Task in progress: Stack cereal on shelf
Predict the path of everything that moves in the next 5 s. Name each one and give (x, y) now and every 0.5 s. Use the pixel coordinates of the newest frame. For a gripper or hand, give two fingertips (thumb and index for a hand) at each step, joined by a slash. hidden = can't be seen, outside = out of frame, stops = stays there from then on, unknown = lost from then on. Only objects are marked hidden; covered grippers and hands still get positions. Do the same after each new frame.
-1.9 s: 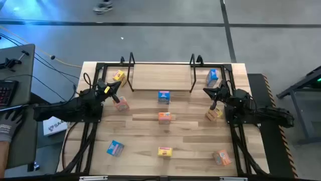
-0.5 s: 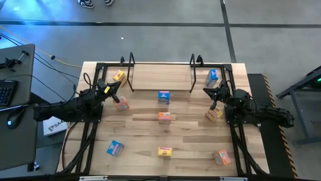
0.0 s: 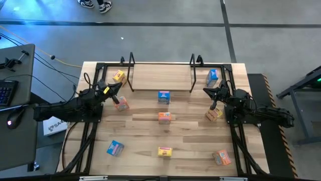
robot's left gripper: (123, 83)/(123, 83) (122, 84)/(122, 84) (123, 77)/(123, 77) (114, 70)/(116, 73) (111, 70)/(117, 74) (112, 73)/(118, 78) (113, 73)/(118, 78) (114, 74)/(119, 78) (111, 74)/(118, 80) (113, 72)/(120, 78) (114, 77)/(120, 82)

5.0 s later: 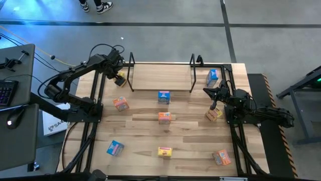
yellow cereal box: (119, 78) (117, 76) (127, 57) (142, 51) (158, 63) (161, 64) stops
gloved hand on the left: outside outside outside outside (139, 172)/(135, 162) (144, 170)/(140, 160) (144, 169)/(141, 158) (141, 169)/(139, 157) outside outside outside
robot's left gripper: (114, 77)/(120, 82) (113, 74)/(116, 77) (110, 49)/(113, 53) (143, 52)/(144, 56) (154, 61)/(154, 65) (157, 62)/(157, 67) (158, 61)/(158, 68) (156, 57)/(157, 64) (157, 60)/(157, 66) (145, 76)/(145, 78) (135, 83)/(135, 83)

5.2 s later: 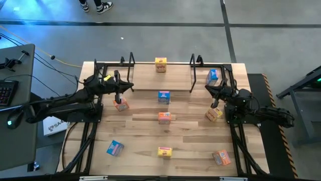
blue cereal box: (212, 78) (212, 78) (212, 78) (212, 78) (212, 77) (211, 70) (195, 52) (181, 55) (177, 62) stops
gloved hand on the right: outside outside outside outside outside outside outside (209, 175)/(213, 166) (198, 167)/(202, 158) (195, 166)/(199, 155) (195, 166)/(199, 155)
robot's right gripper: (205, 86)/(205, 86) (213, 74)/(213, 73) (209, 74)/(218, 73) (210, 74)/(219, 74) (211, 76)/(217, 75) (211, 69)/(216, 68) (199, 47)/(203, 43) (180, 57)/(181, 52) (176, 63)/(177, 58) stops

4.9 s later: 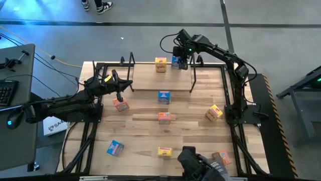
gloved hand on the right: (195, 165)/(199, 155) (196, 166)/(200, 156) (195, 165)/(199, 154) (187, 168)/(190, 156) (179, 168)/(181, 157) (178, 168)/(180, 157) (179, 166)/(181, 156) stops
robot's right gripper: (178, 63)/(178, 58) (178, 64)/(179, 59) (178, 65)/(178, 58) (167, 62)/(168, 54) (161, 65)/(163, 56) (161, 64)/(163, 58) (161, 62)/(162, 57) (161, 60)/(162, 55) (162, 61)/(163, 56) (162, 61)/(163, 56) (160, 59)/(161, 53)

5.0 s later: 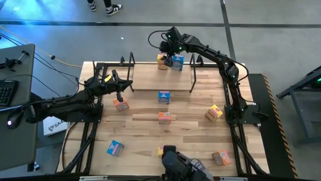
orange cereal box: (121, 104) (121, 104) (121, 104) (121, 104) (121, 104) (121, 104) (121, 104) (121, 104) (129, 102) (137, 93) (142, 79)
gloved hand on the right: (178, 165)/(180, 154) (173, 180)/(175, 174) outside outside outside outside outside outside outside outside outside
robot's left gripper: (133, 81)/(133, 81) (133, 81)/(133, 81) (134, 82)/(134, 82) (133, 80)/(133, 80) (123, 87)/(124, 89) (119, 95)/(123, 103) (117, 97)/(121, 106) (117, 100)/(120, 106) (123, 101)/(124, 104) (138, 85)/(138, 89) (144, 65)/(144, 68)
robot's right gripper: (160, 59)/(161, 53) (158, 64)/(158, 64) (147, 70)/(147, 70) (156, 67)/(156, 67) (182, 78)/(182, 78) (184, 84)/(184, 84) (184, 84)/(184, 84) (184, 84)/(184, 84) (184, 84)/(184, 84) (183, 86)/(183, 86) (183, 88)/(183, 88)

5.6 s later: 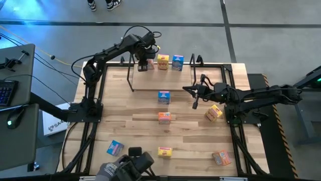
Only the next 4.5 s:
robot's left gripper: (145, 60)/(145, 64) (145, 57)/(146, 64) (146, 56)/(145, 63) (146, 56)/(146, 63) (147, 58)/(147, 63) (147, 60)/(147, 64) (147, 60)/(147, 65) (145, 55)/(146, 62) (147, 65)/(147, 67) (140, 77)/(140, 77)
robot's right gripper: (183, 88)/(183, 88) (183, 88)/(183, 88) (183, 88)/(183, 88) (183, 88)/(183, 88) (182, 88)/(182, 88) (182, 88)/(182, 88) (183, 88)/(183, 88) (182, 88)/(182, 88) (182, 89)/(182, 88) (176, 94)/(178, 87)

